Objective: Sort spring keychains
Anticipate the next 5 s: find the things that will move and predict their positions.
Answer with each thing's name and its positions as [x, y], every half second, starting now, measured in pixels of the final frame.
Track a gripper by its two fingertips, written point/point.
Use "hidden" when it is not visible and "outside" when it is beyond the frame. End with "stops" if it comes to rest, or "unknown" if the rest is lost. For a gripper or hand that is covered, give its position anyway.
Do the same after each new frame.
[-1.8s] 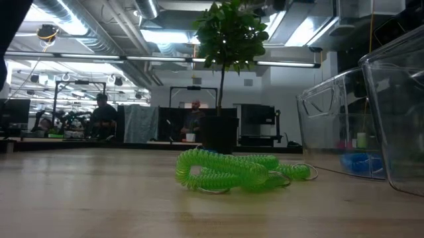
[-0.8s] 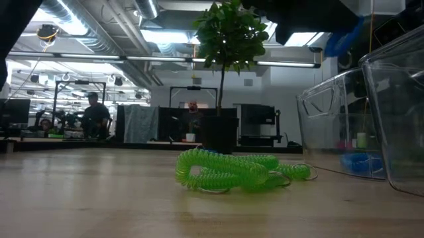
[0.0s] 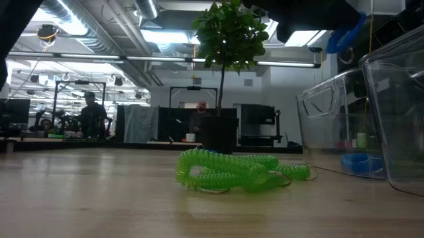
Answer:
blue spring keychain: [346, 34] [352, 27] [355, 33] [355, 60] [351, 101] [348, 142] [347, 159] stops
robot's left gripper: [357, 22]/[358, 20] [362, 13]/[366, 9] [358, 18]/[363, 13] [355, 21]/[366, 10] [346, 20]/[354, 8] [297, 15]/[299, 6] outside [232, 27]/[233, 25] [216, 89]/[216, 89] [215, 128]/[215, 129] [205, 155]/[205, 158]

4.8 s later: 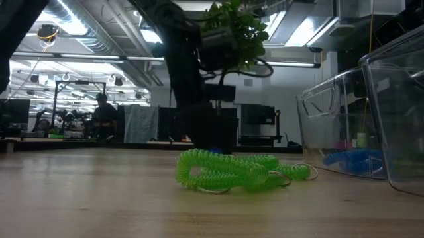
blue spring keychain: [207, 153] [207, 153] [207, 153] [206, 152] [209, 128] [216, 86] [219, 50] [223, 19] [233, 8] hidden hidden
robot's left gripper: [206, 153]/[207, 156] [208, 159]/[207, 160] [207, 160]/[206, 161] [207, 156]/[207, 156] [214, 129]/[214, 129] [221, 87]/[221, 86] [227, 42]/[227, 41] [228, 16]/[228, 15] outside outside outside

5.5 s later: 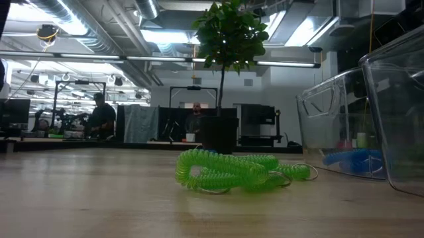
blue spring keychain: hidden hidden [356, 1] [360, 31] [356, 68] [347, 82] [352, 122] [356, 149] stops
robot's left gripper: outside outside outside [376, 8]/[378, 5] [368, 65]/[370, 64] [348, 76]/[350, 76] [338, 89]/[343, 88] [328, 44]/[336, 38] [257, 27]/[260, 24] [212, 60]/[212, 60] [200, 99]/[198, 101]

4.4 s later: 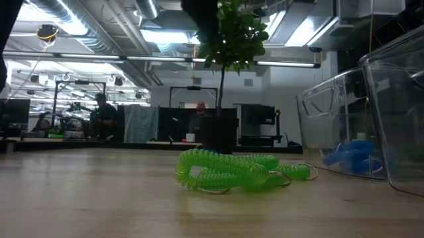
blue spring keychain: [207, 153] [207, 153] [207, 153] [207, 153] hidden hidden hidden hidden [211, 108] [229, 27] hidden
robot's left gripper: [219, 48]/[219, 47] [198, 94]/[196, 96] [207, 115]/[204, 118] [211, 134]/[209, 137] [209, 148]/[206, 151] [204, 157]/[203, 159] [200, 161]/[200, 161] [199, 157]/[199, 157] [217, 102]/[218, 102] [236, 18]/[236, 17] outside

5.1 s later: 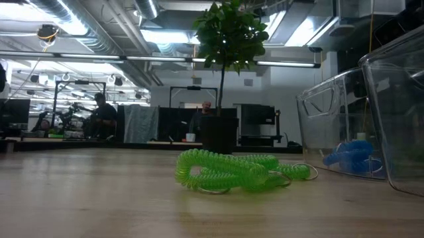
blue spring keychain: hidden hidden hidden hidden hidden hidden [355, 48] [355, 48] [384, 143] [391, 167] [391, 167]
robot's left gripper: outside outside outside outside outside [373, 14]/[373, 13] [365, 27]/[365, 26] [362, 31]/[363, 29] [359, 34]/[367, 22] outside outside

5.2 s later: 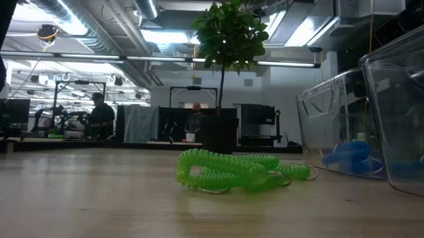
green spring keychain: [248, 163] [248, 163] [248, 163] [248, 163] [248, 163] [248, 163] [248, 163] [237, 153] [233, 149] [222, 149] [227, 125]
robot's left gripper: outside outside outside outside [204, 53]/[199, 46] [186, 92]/[178, 88] [215, 128]/[209, 128] [229, 172]/[223, 175] [222, 177]/[218, 180] [218, 154]/[217, 154] [237, 85]/[237, 85]

